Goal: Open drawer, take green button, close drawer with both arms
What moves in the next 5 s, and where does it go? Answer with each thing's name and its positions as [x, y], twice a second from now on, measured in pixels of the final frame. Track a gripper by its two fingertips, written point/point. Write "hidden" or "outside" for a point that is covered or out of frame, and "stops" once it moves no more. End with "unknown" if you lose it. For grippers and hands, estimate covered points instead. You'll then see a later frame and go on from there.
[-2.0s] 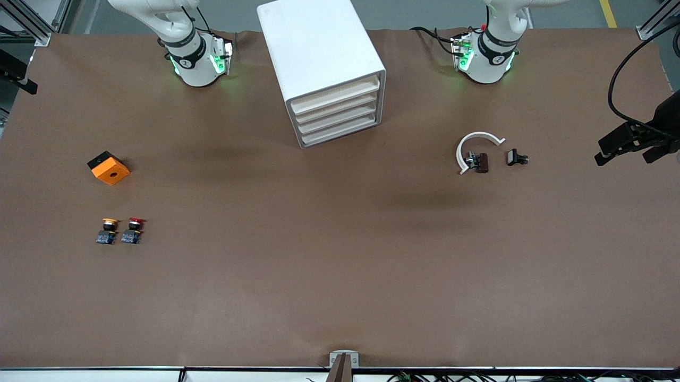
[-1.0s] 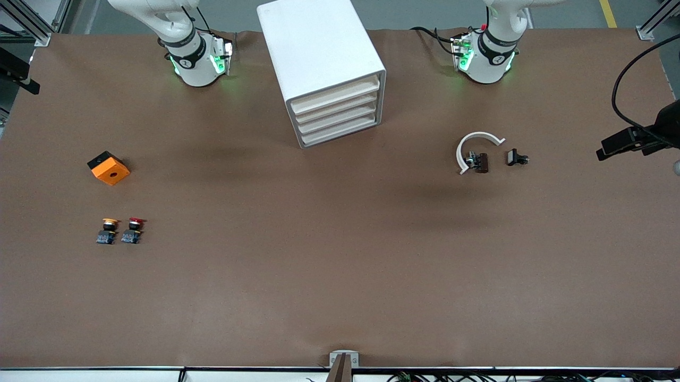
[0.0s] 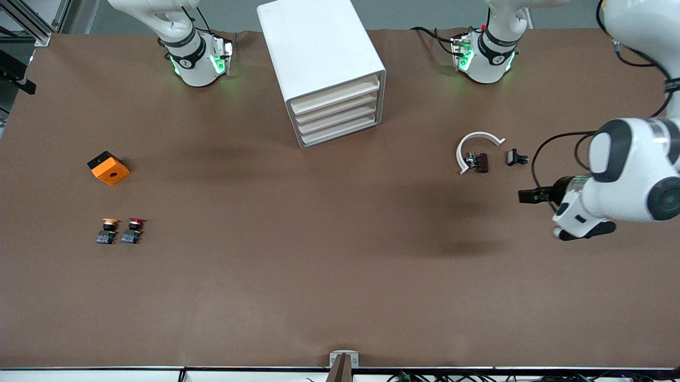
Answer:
robot's left gripper: [523, 194]/[555, 188] [479, 207]/[507, 194] [464, 211]/[484, 187] [437, 208]/[446, 179] [416, 173]/[425, 147] [400, 163]/[401, 144] [389, 148]/[388, 138] [382, 139]/[382, 131] [374, 133]/[374, 125] [368, 125]/[367, 117] [364, 114]/[363, 106]
robot's right gripper: outside/[34, 91] outside/[32, 91] outside/[31, 91] outside/[34, 100] outside/[36, 123] [14, 155]/[57, 153] [11, 157]/[54, 156] [28, 155]/[66, 162] [37, 154]/[73, 165] [59, 153]/[92, 168] [95, 155]/[127, 172]

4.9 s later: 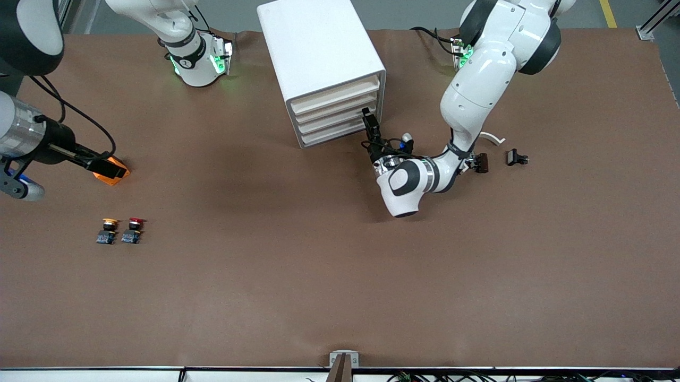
white drawer: [329, 98] [329, 98] [331, 102] [339, 120] [343, 131] [344, 133] stops
green push button: hidden hidden hidden [354, 114] [359, 123] [360, 126] [360, 128] [360, 128] [360, 128] [360, 128] hidden
robot's left gripper: [365, 116]/[364, 108] [362, 108]/[362, 105] [365, 112]/[365, 110] [373, 130]/[373, 128] [378, 142]/[378, 140] [380, 147]/[380, 144] [382, 152]/[382, 143] [392, 168]/[392, 153] [402, 179]/[408, 156] [403, 199]/[415, 172] [395, 220]/[411, 196]
robot's right gripper: [91, 155]/[122, 173] [110, 153]/[143, 170] [154, 167]/[185, 185] [201, 178]/[231, 196] [223, 174]/[252, 191] [259, 168]/[286, 186] [295, 168]/[321, 186] [320, 145]/[344, 163] [329, 135]/[352, 152] [336, 131]/[359, 147] [342, 126]/[364, 142]

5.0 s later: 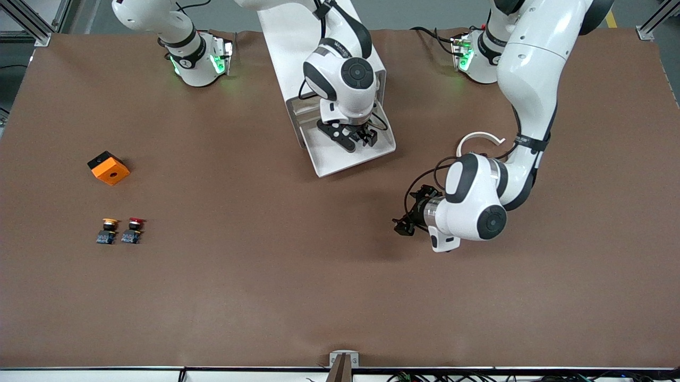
white drawer: [345, 136] [345, 136] [345, 136] [345, 136] [345, 136] [345, 136] [345, 136] [345, 136] [345, 136] [343, 131] [338, 121]
green push button: hidden hidden hidden hidden hidden [294, 178] [230, 197] [166, 215] [158, 224] [160, 227] [163, 229]
robot's left gripper: [395, 220]/[411, 196] [393, 225]/[415, 206] [398, 233]/[421, 215] [400, 234]/[424, 218] [401, 233]/[426, 218] [399, 232]/[424, 217] [390, 224]/[415, 210] [367, 205]/[393, 194] [354, 192]/[381, 183] [343, 175]/[369, 167] [333, 161]/[359, 153]
robot's right gripper: [342, 126]/[364, 142] [344, 127]/[365, 143] [351, 129]/[364, 138] [354, 130]/[364, 137] [343, 157]/[352, 166] [282, 180]/[294, 188] [205, 200]/[218, 206] [158, 221]/[171, 224] [151, 229]/[162, 232] [153, 233]/[165, 236] [149, 233]/[166, 236]

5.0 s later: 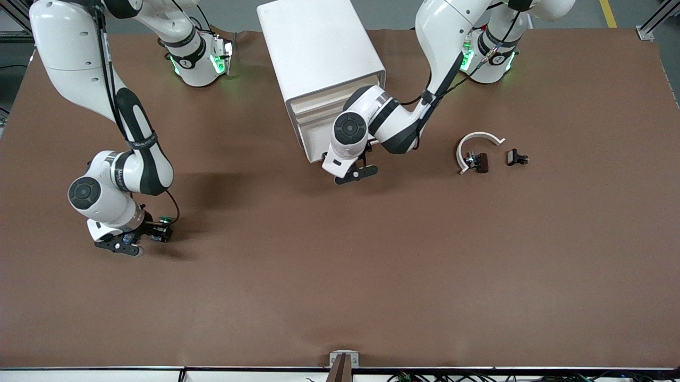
white drawer: [338, 121] [331, 103] [330, 98] stops
robot's left gripper: [333, 161]/[359, 153] [326, 142]/[351, 133] [322, 135]/[347, 126] [321, 134]/[345, 125] [322, 145]/[346, 134] [349, 185]/[375, 171] [391, 186]/[421, 176] [465, 166]/[498, 159] [537, 115]/[573, 114] [569, 136]/[609, 136] [581, 145]/[623, 144]
robot's right gripper: [149, 233]/[166, 236] [137, 230]/[164, 236] [108, 218]/[140, 222] [36, 187]/[77, 189] [11, 163]/[55, 166] outside/[39, 158] outside/[9, 130] outside/[29, 118] outside/[40, 109] outside/[42, 109] outside/[37, 110]

